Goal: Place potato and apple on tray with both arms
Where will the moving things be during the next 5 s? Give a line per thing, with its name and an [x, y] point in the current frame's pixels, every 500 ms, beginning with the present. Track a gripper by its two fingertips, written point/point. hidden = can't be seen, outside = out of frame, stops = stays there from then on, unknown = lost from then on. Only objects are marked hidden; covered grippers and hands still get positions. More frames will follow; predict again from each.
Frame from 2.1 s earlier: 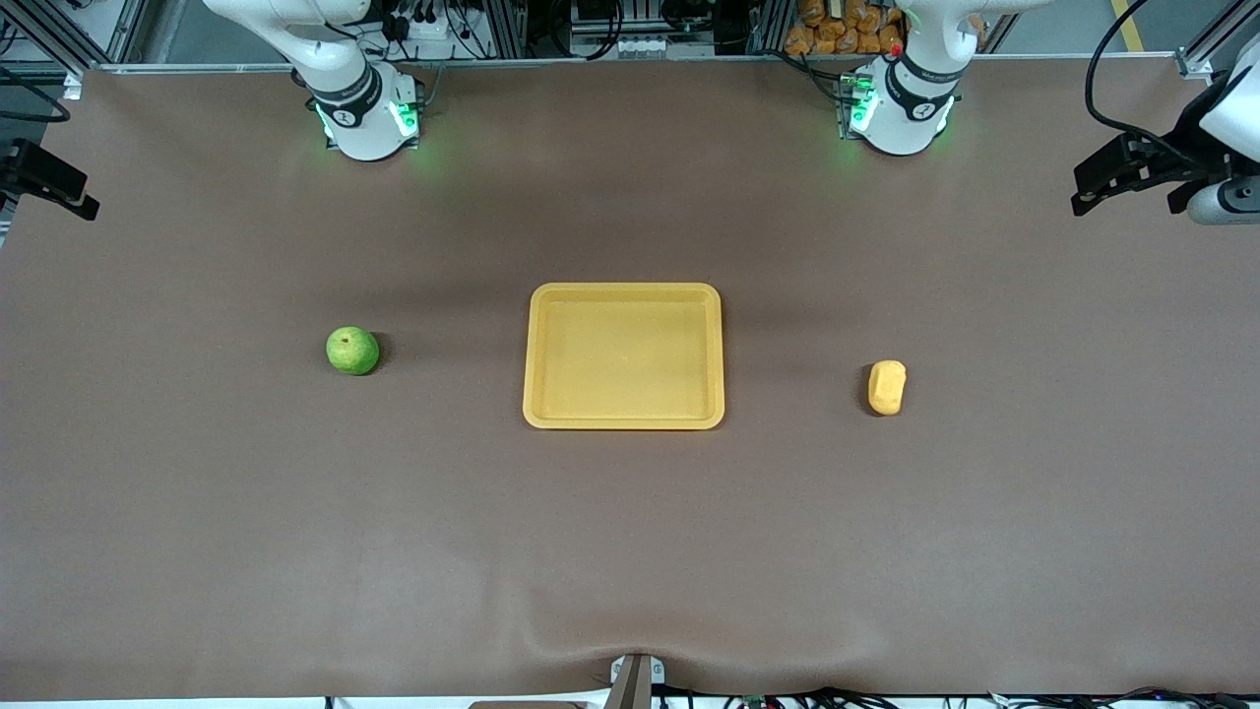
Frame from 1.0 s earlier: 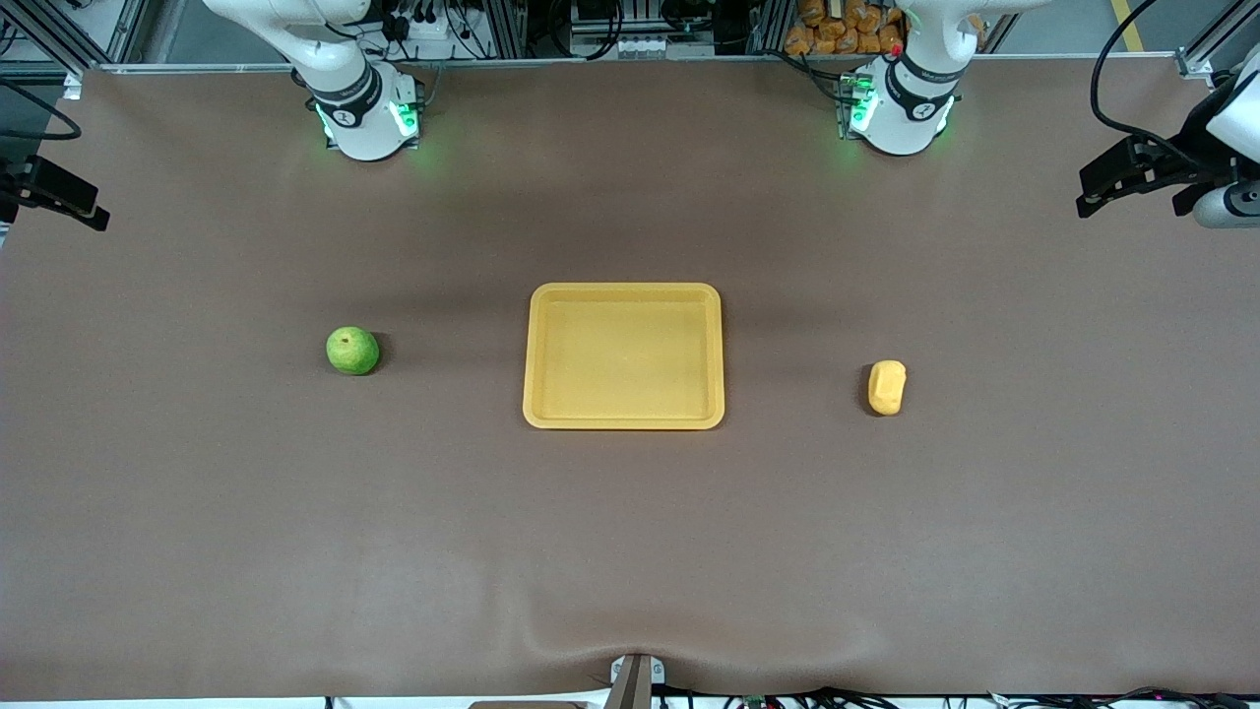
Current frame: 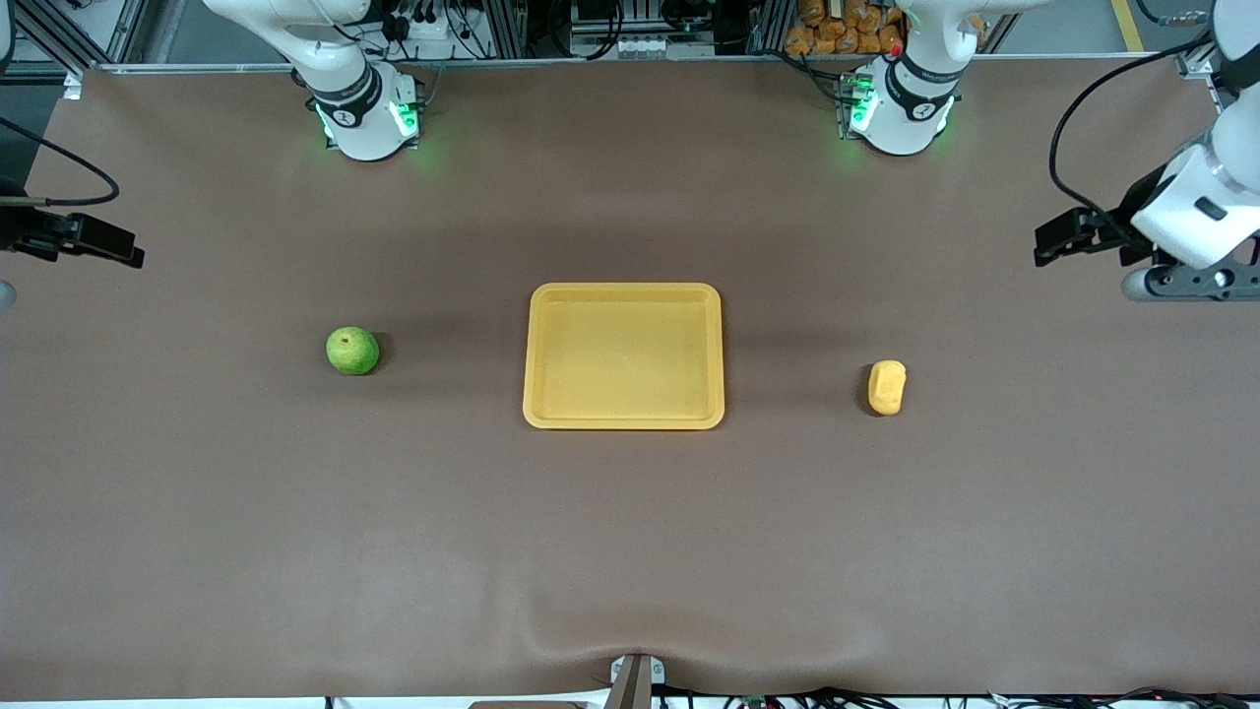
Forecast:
robot's left gripper: [1047, 264]/[1128, 262] [1024, 294]/[1100, 293] [1001, 323]/[1071, 323] [983, 340]/[1049, 340] [942, 360]/[1003, 363] [903, 368]/[960, 373] [880, 371]/[932, 378] [870, 378]/[919, 384] [869, 382]/[913, 389] [874, 385]/[904, 390] [880, 386]/[907, 391]
robot's right gripper: [60, 254]/[139, 259] [84, 275]/[158, 281] [115, 298]/[185, 303] [132, 315]/[200, 319] [168, 329]/[231, 333] [202, 330]/[260, 333] [237, 335]/[290, 338] [263, 342]/[313, 346] [284, 346]/[332, 350] [305, 348]/[352, 352] [316, 349]/[363, 353]

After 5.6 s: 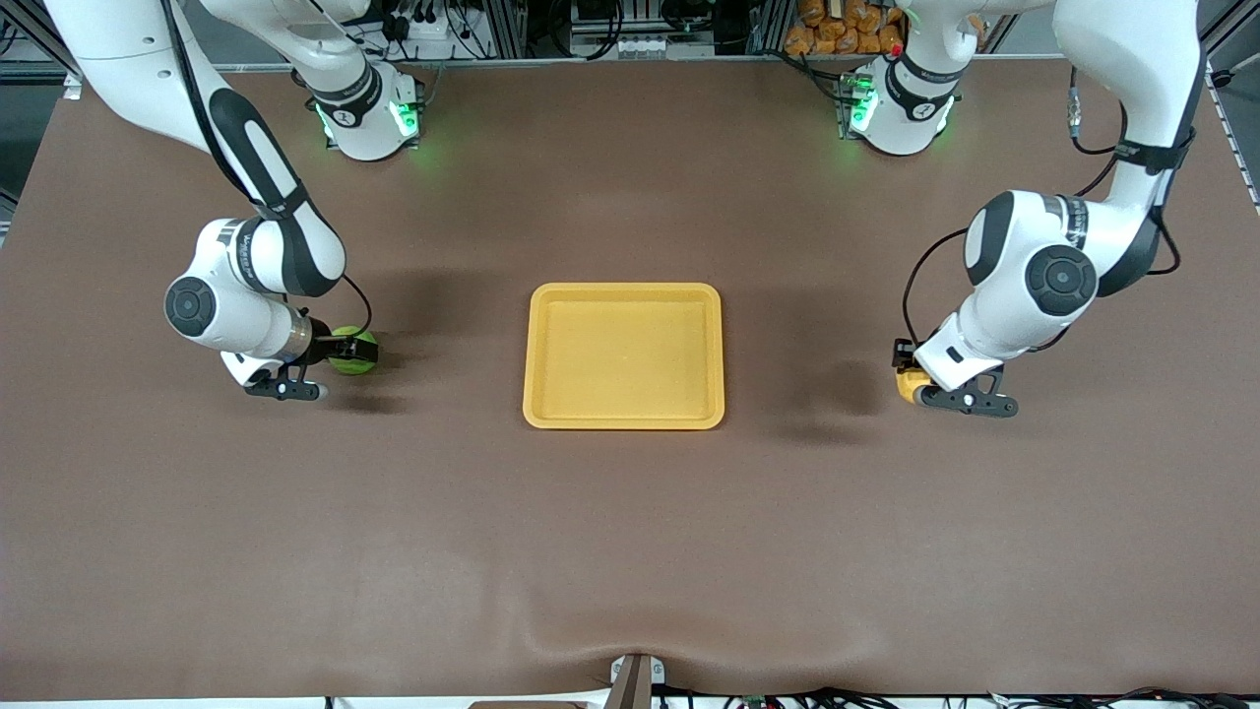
green apple: [352, 351] [350, 345] [348, 339] [344, 334] [340, 332] [364, 330] [408, 326] [441, 319] [481, 318] [520, 329] [545, 342]
yellow potato: [913, 378] [892, 371] [871, 364] [835, 358] [787, 356] hidden [691, 331] stops
robot's left gripper: [904, 374]/[934, 378] [904, 370]/[934, 375] [895, 363]/[927, 368] [826, 351]/[858, 355] [737, 346]/[767, 348] [683, 331]/[711, 332] [672, 325]/[698, 325] [678, 331]/[704, 330] [670, 338]/[715, 336] [682, 359]/[739, 354] [763, 365]/[828, 363]
robot's right gripper: [328, 353]/[373, 356] [337, 354]/[376, 356] [337, 347]/[376, 349] [326, 338]/[366, 340] [319, 335]/[360, 337] [345, 334]/[387, 340] [393, 325]/[436, 335] [424, 314]/[466, 327] [461, 317]/[502, 334] [505, 321]/[544, 341] [533, 336]/[569, 357]

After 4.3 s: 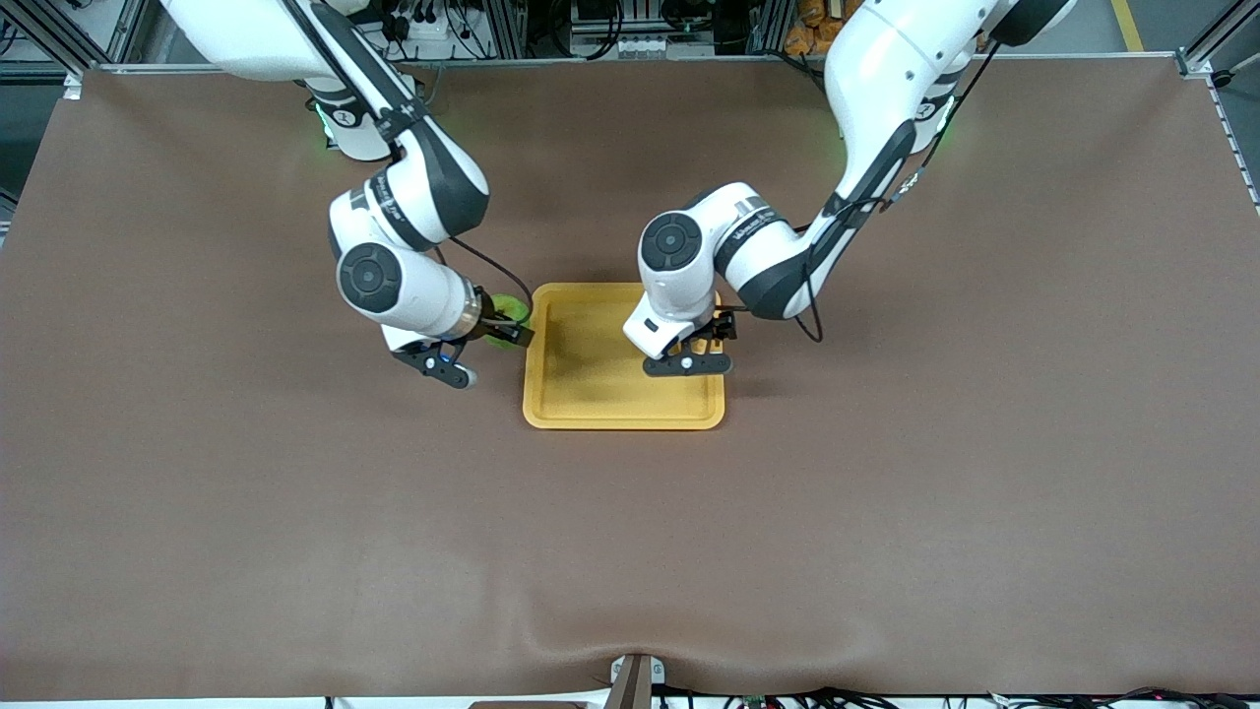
green apple: [504, 321] [537, 338] [553, 346] [564, 352] stops
robot's left gripper: [665, 346]/[718, 343] [722, 367]/[783, 363] [812, 354]/[881, 351] [880, 305]/[956, 296] [947, 284]/[1030, 276] [986, 260]/[1071, 256] [1019, 244]/[1106, 244] [1040, 231]/[1129, 232] [1070, 219]/[1161, 218] [1063, 215]/[1153, 214] [1064, 211]/[1154, 211]
robot's right gripper: [485, 317]/[525, 335] [520, 332]/[557, 353] [542, 338]/[578, 360] [546, 343]/[581, 365] [543, 345]/[583, 371] [530, 345]/[572, 373] [510, 350]/[554, 380] [472, 337]/[518, 371] [407, 310]/[459, 347] [329, 310]/[390, 342] [258, 293]/[324, 324]

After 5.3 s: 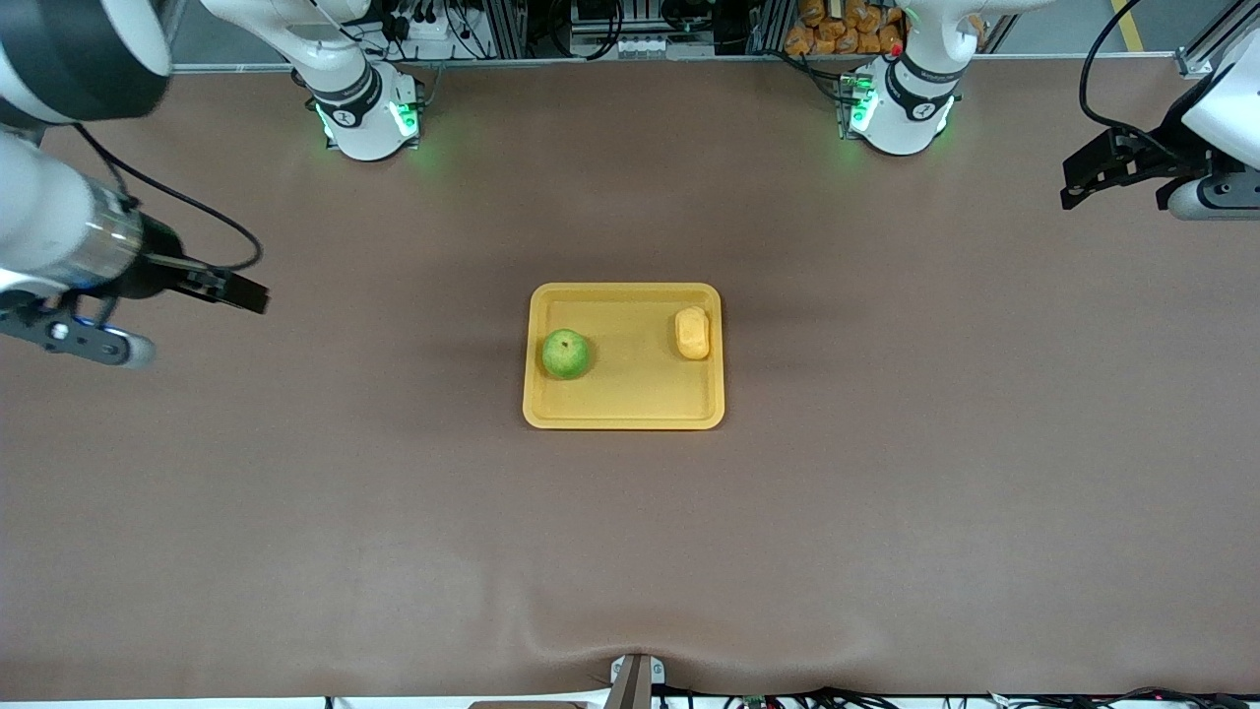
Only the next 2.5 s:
robot's right gripper: [190, 283]/[264, 304] [93, 261]/[175, 272] [36, 240]/[120, 245] [39, 231]/[119, 233] stops

